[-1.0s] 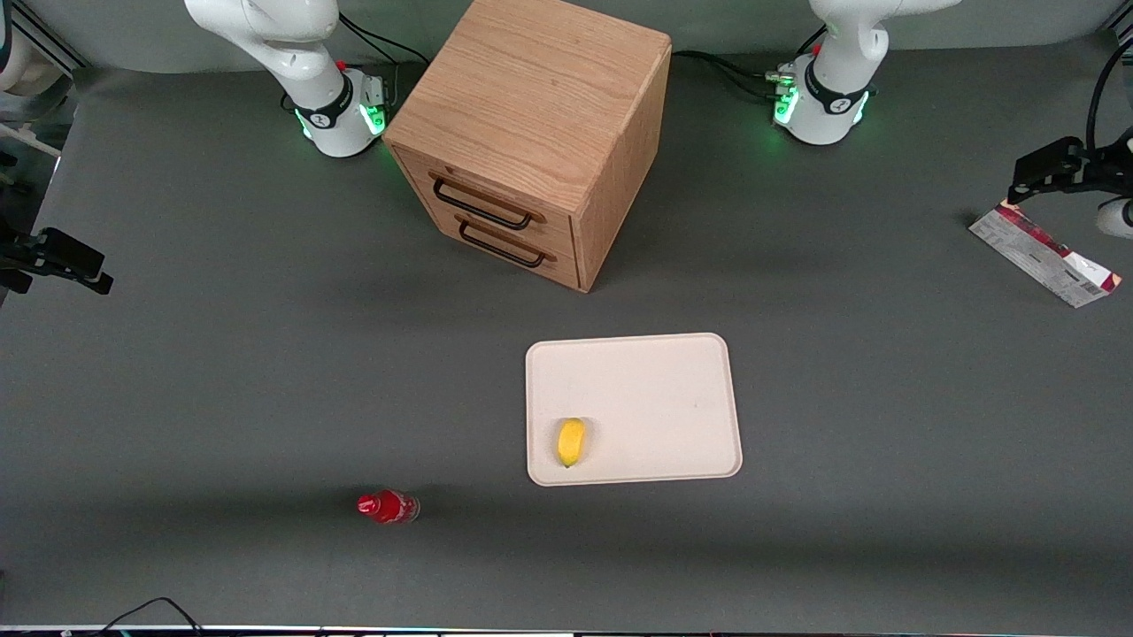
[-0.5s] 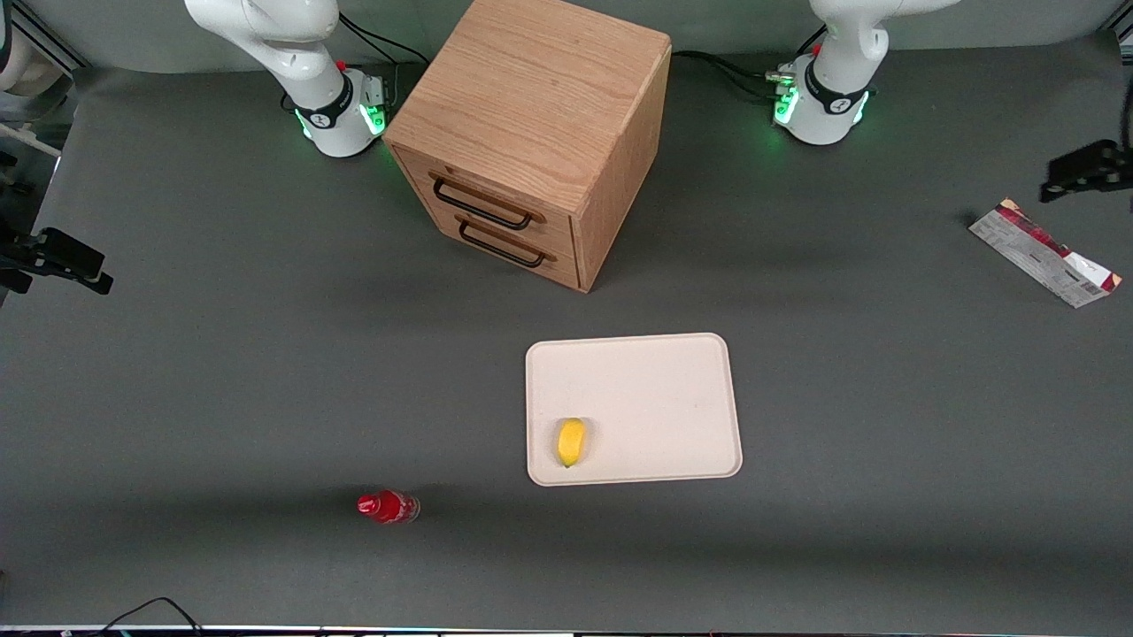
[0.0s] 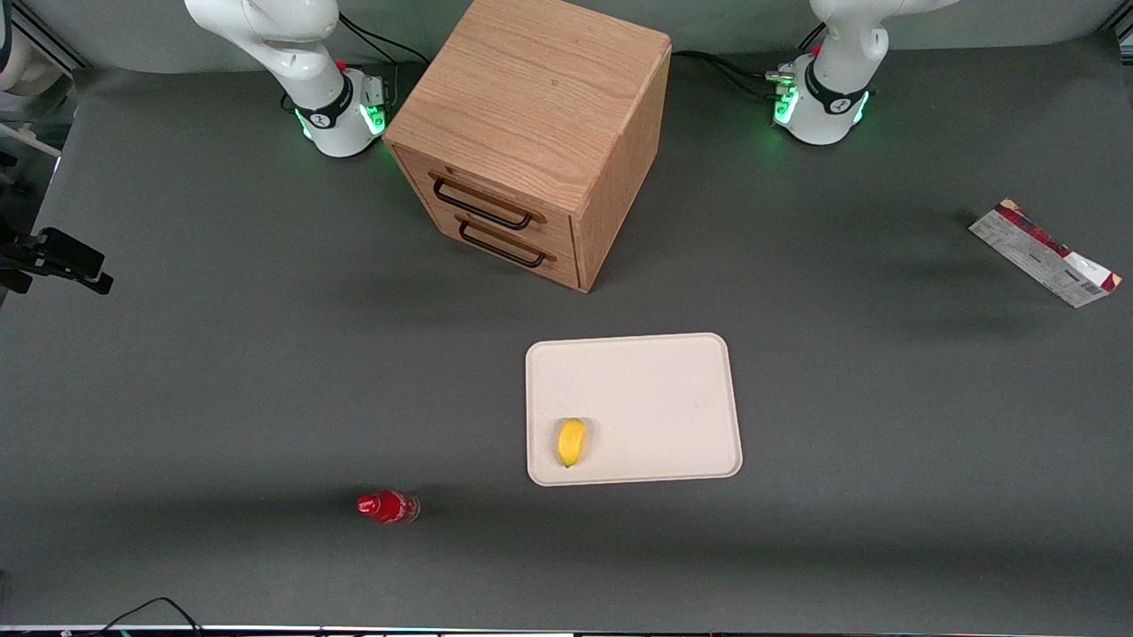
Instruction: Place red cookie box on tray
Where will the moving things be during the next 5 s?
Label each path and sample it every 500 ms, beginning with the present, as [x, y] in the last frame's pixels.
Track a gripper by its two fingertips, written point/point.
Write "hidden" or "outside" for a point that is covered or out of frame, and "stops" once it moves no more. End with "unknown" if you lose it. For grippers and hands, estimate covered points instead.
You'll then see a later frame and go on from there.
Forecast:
red and white cookie box: [1045, 253] [1045, 253] [1045, 253] [1056, 252] [1084, 261] [1094, 288] [931, 322] [781, 376] [728, 402] [713, 409] [713, 409]
gripper: outside [1079, 260]/[1131, 244] [1036, 260]/[1072, 248] [1053, 256]/[1055, 255] [1107, 265]/[1110, 264] outside [933, 320]/[936, 321] [763, 388]/[765, 388] [712, 413]/[717, 413] [746, 397]/[793, 392] [918, 308]/[993, 309]

